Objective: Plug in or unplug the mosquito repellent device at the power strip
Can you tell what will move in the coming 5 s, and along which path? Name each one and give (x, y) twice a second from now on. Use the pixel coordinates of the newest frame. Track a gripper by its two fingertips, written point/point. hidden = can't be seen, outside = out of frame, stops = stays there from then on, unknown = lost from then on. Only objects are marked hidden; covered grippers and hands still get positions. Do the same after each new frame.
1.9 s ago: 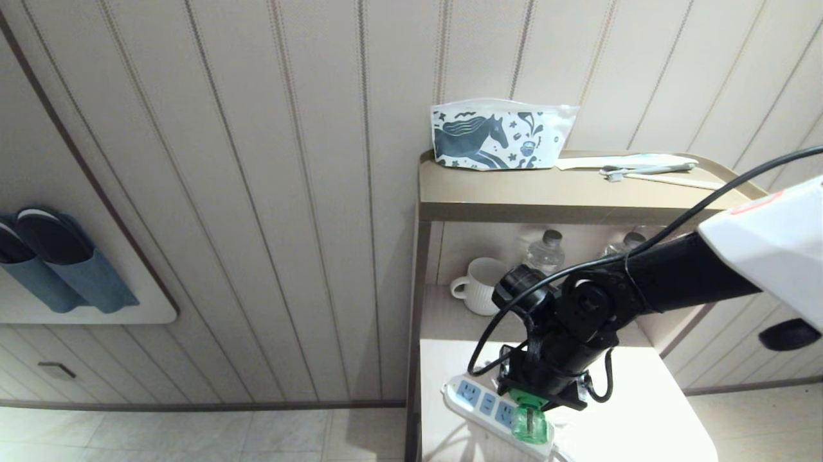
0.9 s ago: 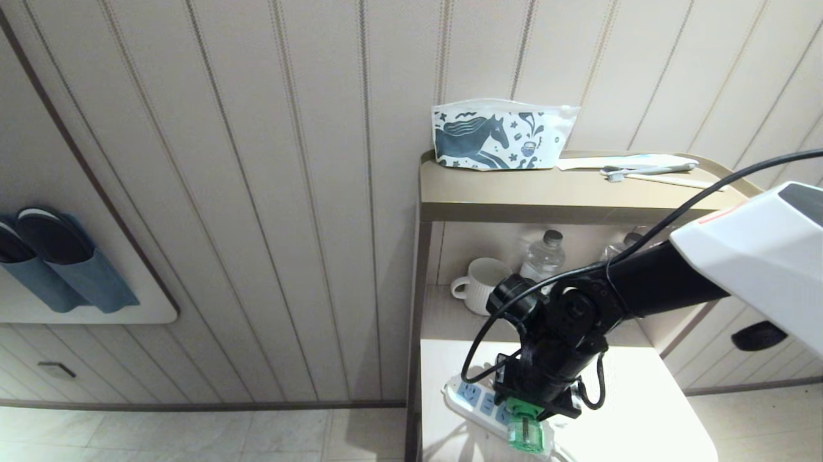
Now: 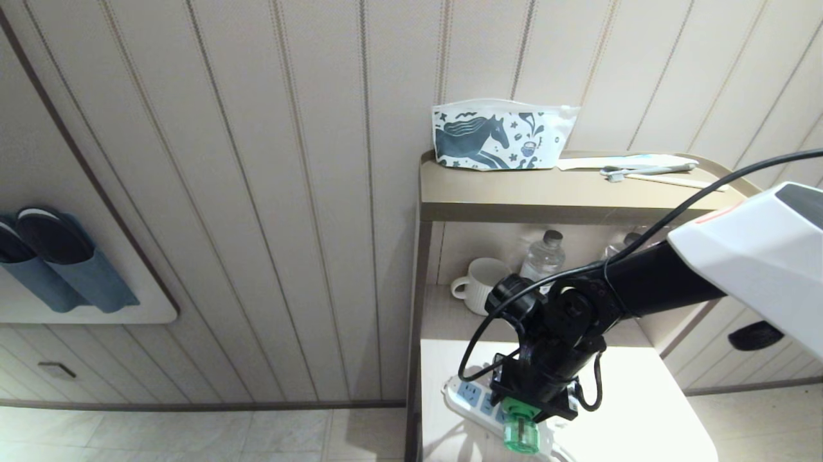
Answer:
robot's right gripper: (494, 407)/(531, 421) (500, 414)/(538, 429) (494, 405)/(531, 420) (496, 408)/(533, 423) (495, 407)/(532, 422) (495, 407)/(531, 422) (499, 404)/(535, 420) (498, 404)/(533, 421) (496, 406)/(532, 422) (500, 412)/(536, 429) (507, 417)/(544, 434)

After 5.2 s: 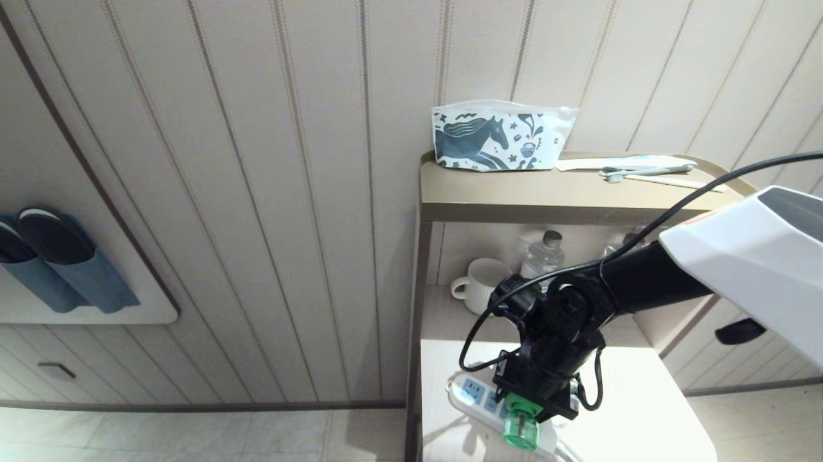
green mosquito repellent device: (521, 422) (528, 430) (527, 427) (530, 428) (532, 429) (535, 431) (534, 430) (536, 430) (539, 425) (542, 421) (543, 418)
white power strip: (504, 415) (509, 421) (509, 421) (511, 422) (512, 422) (514, 424) (514, 424) (518, 423) stops
robot's right gripper: (509, 419)/(547, 436) (517, 430)/(556, 447) (513, 423)/(551, 440) (525, 431)/(564, 449) (525, 434)/(565, 452) (530, 442)/(570, 459) (528, 440)/(567, 456) (530, 439)/(569, 455) (529, 432)/(567, 448) (523, 407)/(570, 425) (513, 392)/(573, 416)

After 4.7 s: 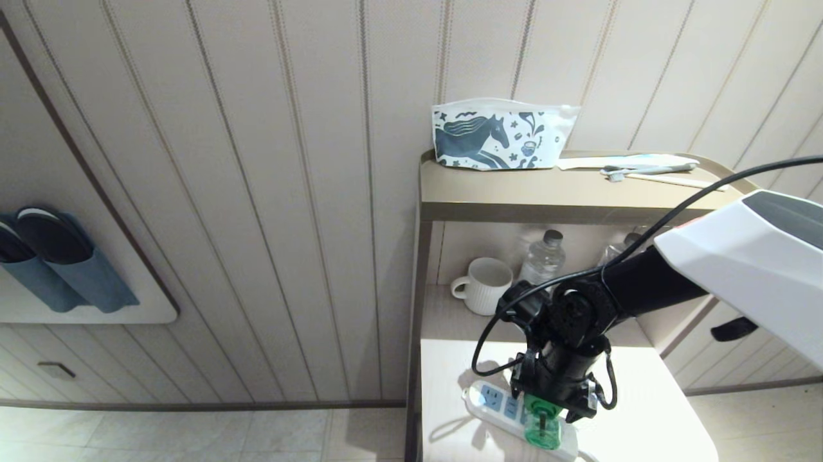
robot's right gripper: (519, 402)/(572, 423) (511, 388)/(574, 413) (513, 372)/(582, 399) (527, 358)/(604, 386) (601, 364)/(648, 376) (754, 358)/(757, 359) outside outside outside stops

